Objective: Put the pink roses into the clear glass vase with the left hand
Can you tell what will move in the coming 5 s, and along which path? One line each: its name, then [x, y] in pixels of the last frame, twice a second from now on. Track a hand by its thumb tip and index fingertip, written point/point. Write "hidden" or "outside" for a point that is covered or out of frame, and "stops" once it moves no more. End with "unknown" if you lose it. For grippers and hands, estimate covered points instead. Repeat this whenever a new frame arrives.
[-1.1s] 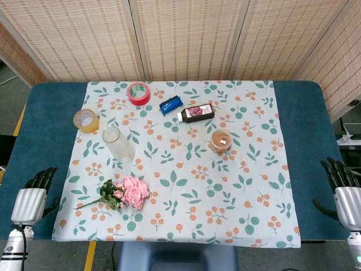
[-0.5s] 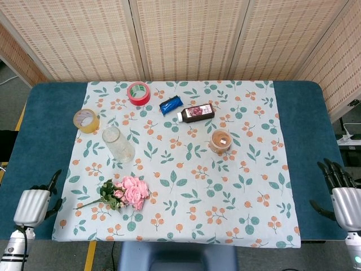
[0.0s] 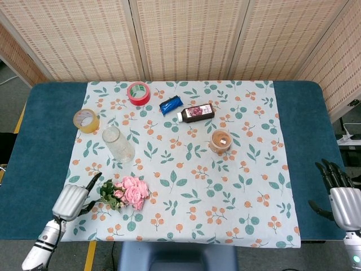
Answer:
pink rose bouquet: [122, 194] [123, 194] [124, 193] [118, 182] [74, 141] [43, 113] [76, 110] [84, 102] [94, 103] [103, 110] [106, 117]
left robot hand: [94, 202]/[100, 173] [118, 211]/[127, 183] [130, 208]/[137, 186] [124, 196]/[130, 176] [83, 158]/[82, 133] [59, 134]/[38, 103] [89, 130]/[65, 102] [97, 123]/[73, 93] [107, 124]/[81, 94] [114, 130]/[91, 101] [115, 135]/[94, 109]
right robot hand: [309, 201]/[316, 163] [309, 201]/[315, 163] [308, 202]/[314, 164] [307, 202]/[312, 164] [307, 203]/[312, 165] [307, 204]/[311, 165] [304, 209]/[307, 171] stops

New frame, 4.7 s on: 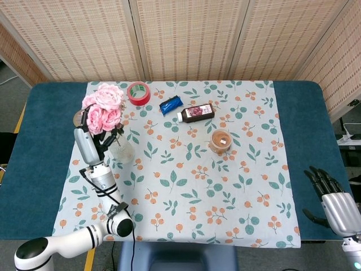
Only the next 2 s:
pink rose bouquet: [105, 113] [106, 120] [119, 126] [124, 134] [123, 135]
left robot hand: [115, 132]/[94, 104] [115, 138]/[95, 112] [114, 143]/[85, 110] [111, 150]/[86, 115] [111, 150]/[90, 119]

